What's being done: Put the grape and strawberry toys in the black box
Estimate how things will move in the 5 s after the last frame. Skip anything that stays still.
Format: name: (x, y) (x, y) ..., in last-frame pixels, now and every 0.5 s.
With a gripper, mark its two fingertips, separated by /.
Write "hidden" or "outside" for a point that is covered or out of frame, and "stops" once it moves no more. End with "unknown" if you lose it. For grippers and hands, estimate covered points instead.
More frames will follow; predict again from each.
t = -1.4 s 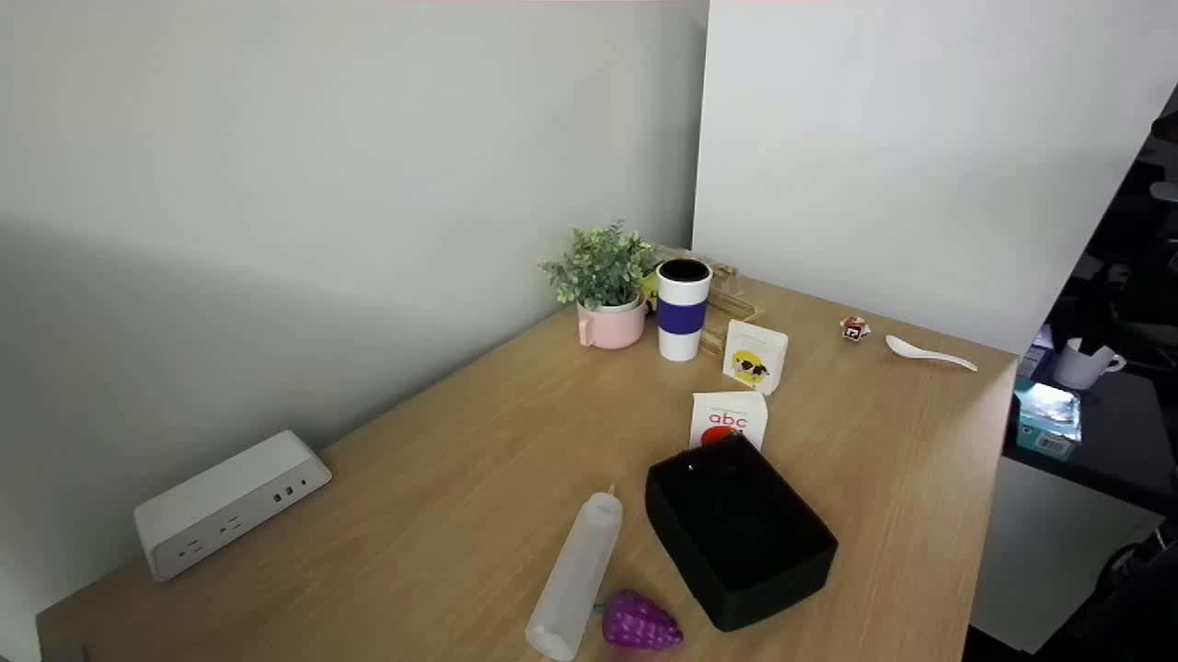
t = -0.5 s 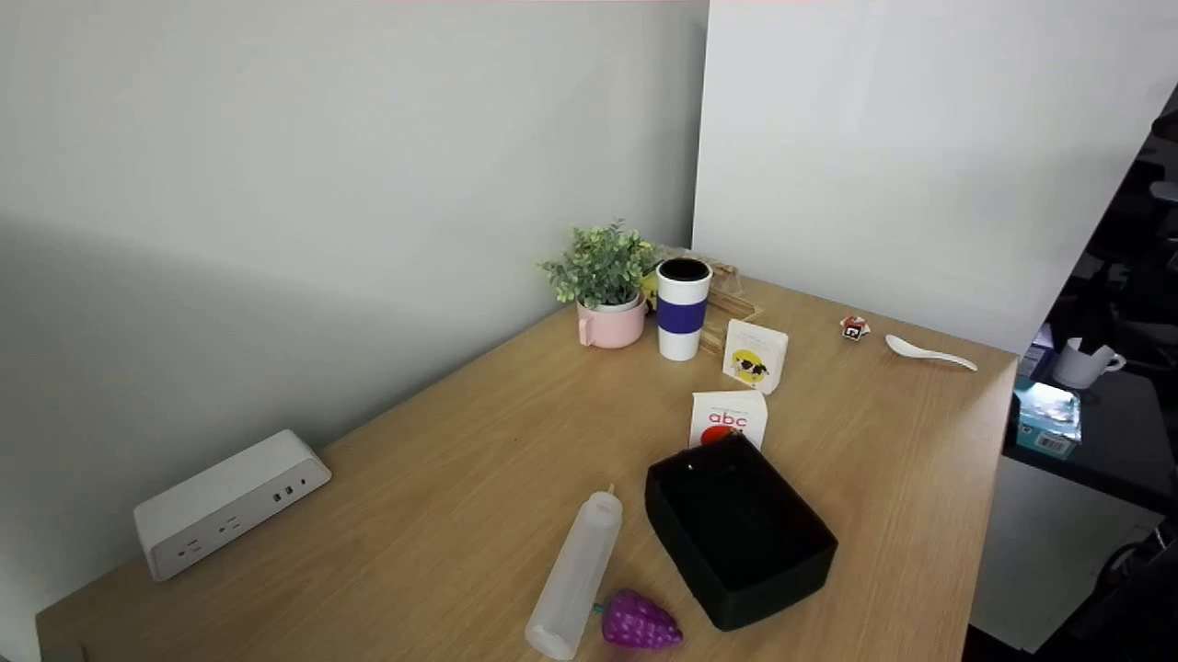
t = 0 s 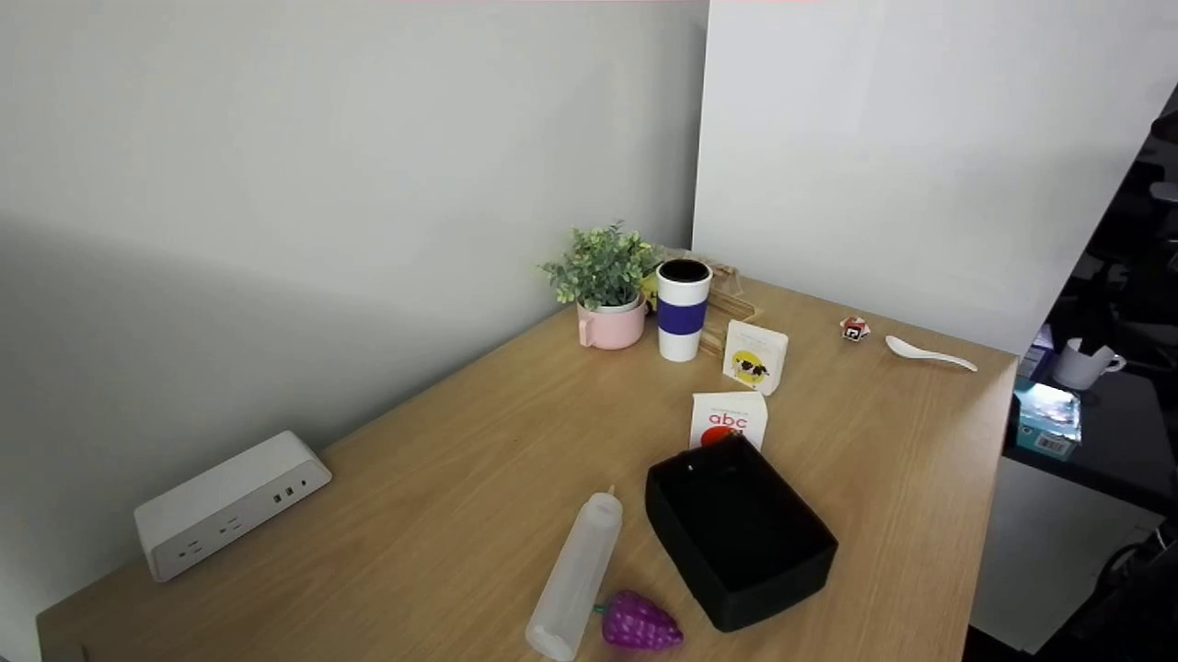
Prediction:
gripper: outside outside outside outside (990, 262)/(1033, 330) (960, 270)/(1006, 337) (913, 291)/(952, 358) (809, 375)/(841, 449) (733, 471)/(750, 555) (721, 496)/(734, 579) (717, 517)/(727, 600)

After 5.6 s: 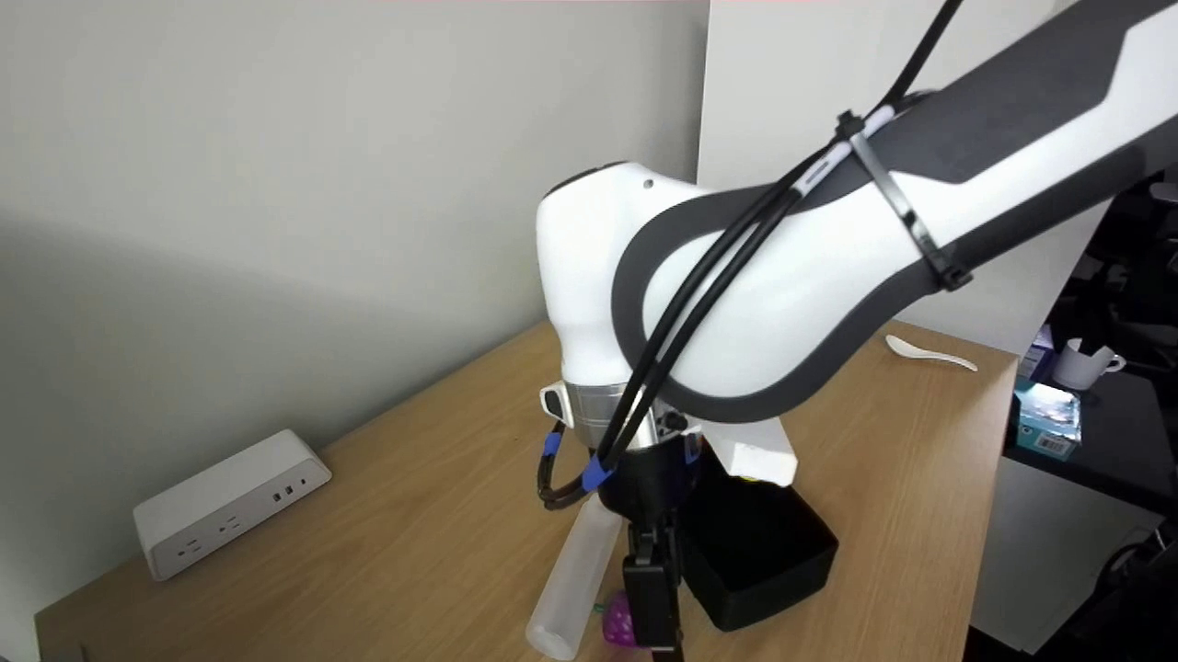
purple grape toy: (639, 622) (639, 622) (639, 622) (639, 622) (639, 622) (639, 622) (639, 622) (638, 621) (637, 620) (615, 597) (598, 564)
gripper: (671, 572)/(671, 658) (681, 569)/(678, 653) (670, 562)/(662, 644) (658, 565)/(648, 647) (653, 565)/(642, 646) (648, 572)/(636, 653) (655, 582)/outside (656, 604)/(650, 654) (654, 609)/(649, 647) (635, 595)/(628, 633) (611, 549)/(600, 586)

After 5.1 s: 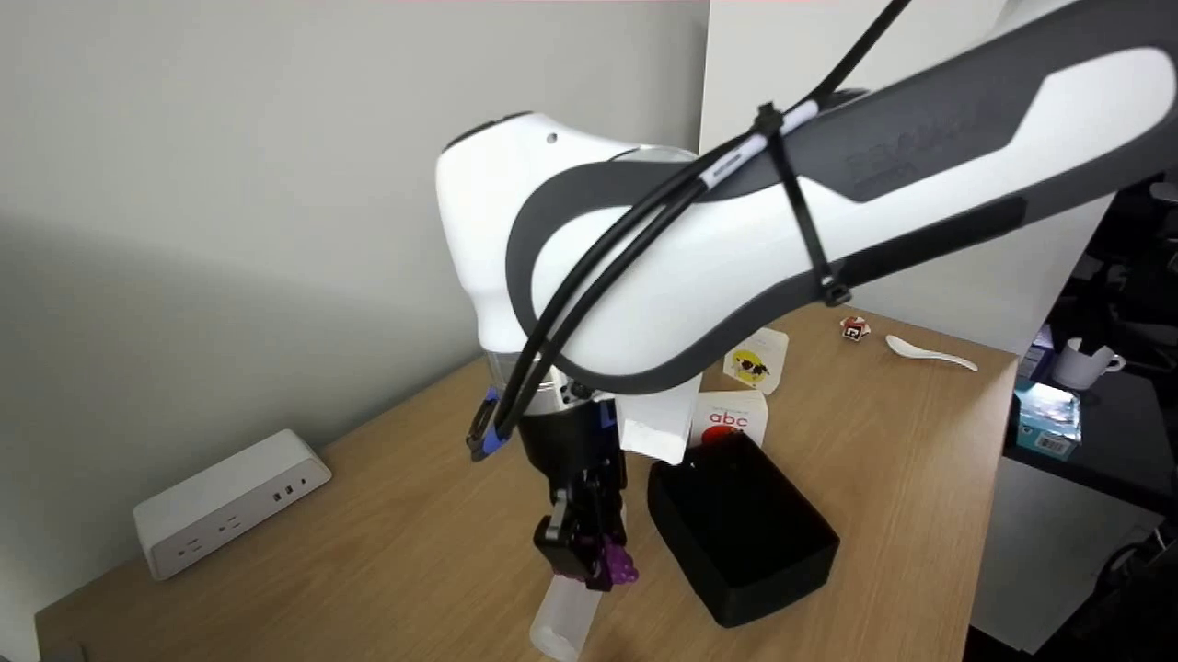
purple grape toy: (596, 559) (658, 547) (726, 541) (754, 548) (756, 568) (751, 580) (751, 585) (751, 585) (751, 585) hidden hidden
black box: (742, 530) (742, 530) (742, 530) (744, 532) (753, 544) (755, 552) stops
gripper: (613, 544)/(601, 582) (673, 534)/(659, 573) (742, 527)/(727, 559) (774, 539)/(758, 566) (779, 561)/(764, 589) (779, 547)/(752, 606) (762, 525)/(733, 610) (734, 529)/(712, 630) (681, 564)/outside (662, 616)/outside (635, 627)/outside

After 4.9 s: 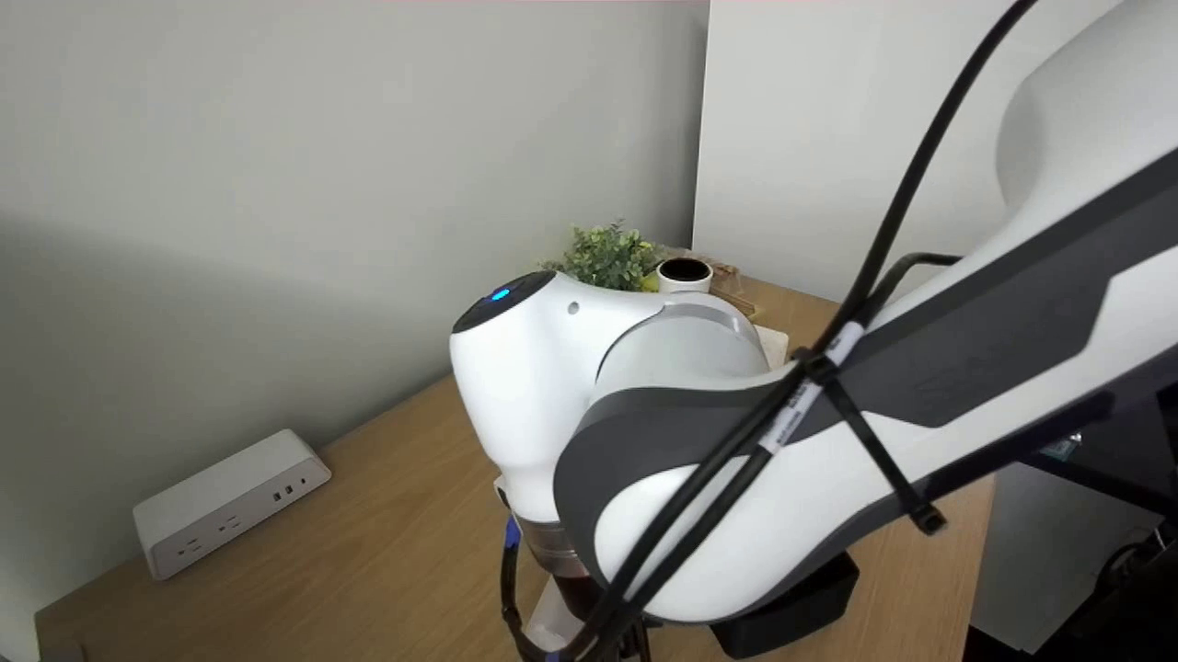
gripper: (649, 627)/outside (610, 631)/outside (611, 648)/outside outside outside outside (611, 654)/outside (623, 649)/outside (628, 652)/outside (633, 655)/outside outside

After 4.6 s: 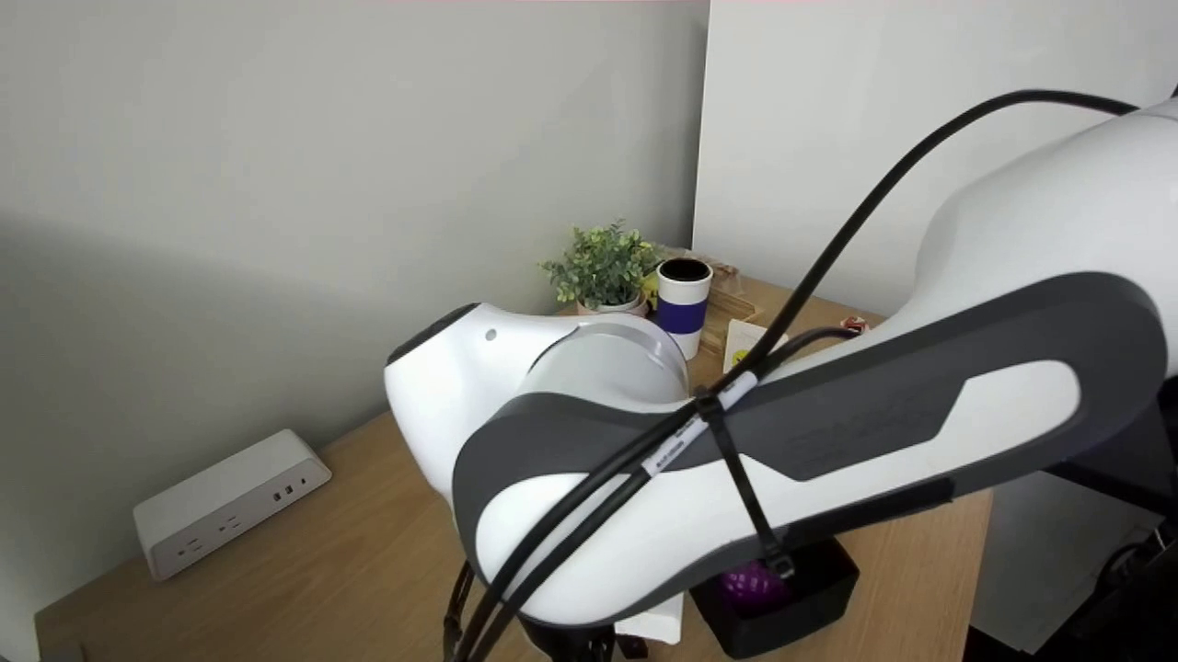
gripper: (635, 658)/outside outside outside outside outside outside (680, 622)/outside (734, 585)/(712, 632) (780, 546)/(753, 581) (804, 552)/(773, 580) (806, 557)/(774, 581)

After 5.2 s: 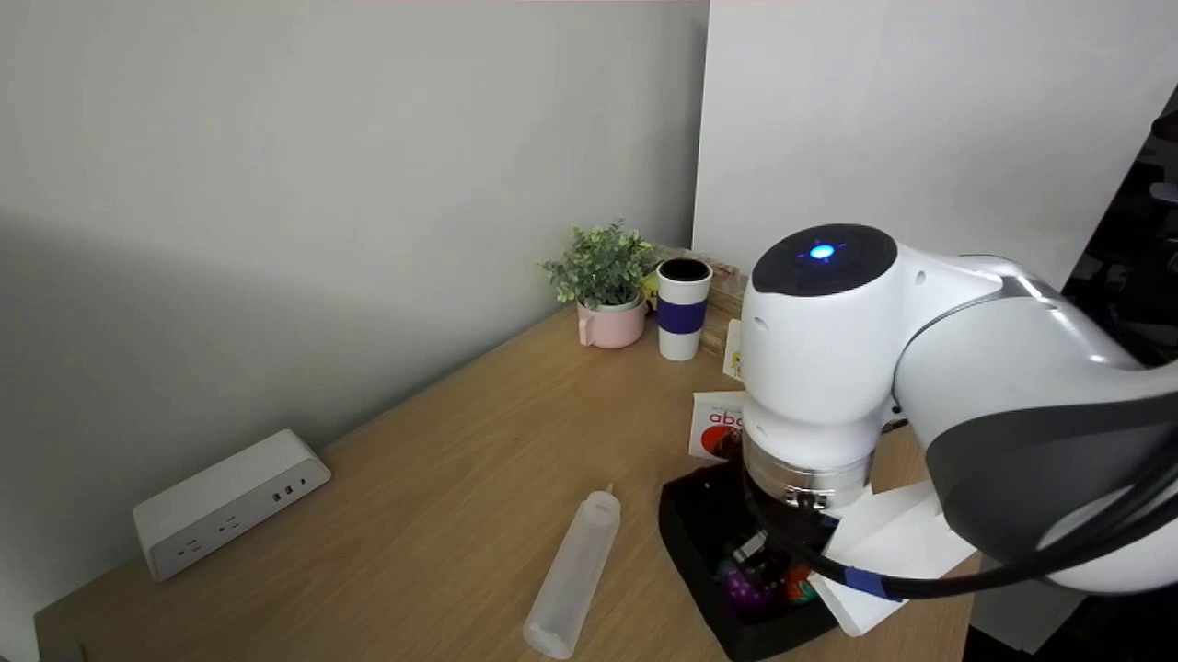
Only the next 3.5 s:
purple grape toy: (749, 587) hidden hidden hidden hidden hidden (729, 607) (729, 607)
red strawberry toy: (797, 579) hidden hidden hidden hidden (766, 657) hidden (771, 660)
black box: (758, 561) (746, 627) hidden (723, 647) (740, 628) (756, 609) stops
gripper: (809, 563)/(776, 587) (796, 641)/outside outside outside (765, 611)/outside (777, 610)/outside (867, 567)/(793, 651) (969, 542)/(880, 635)

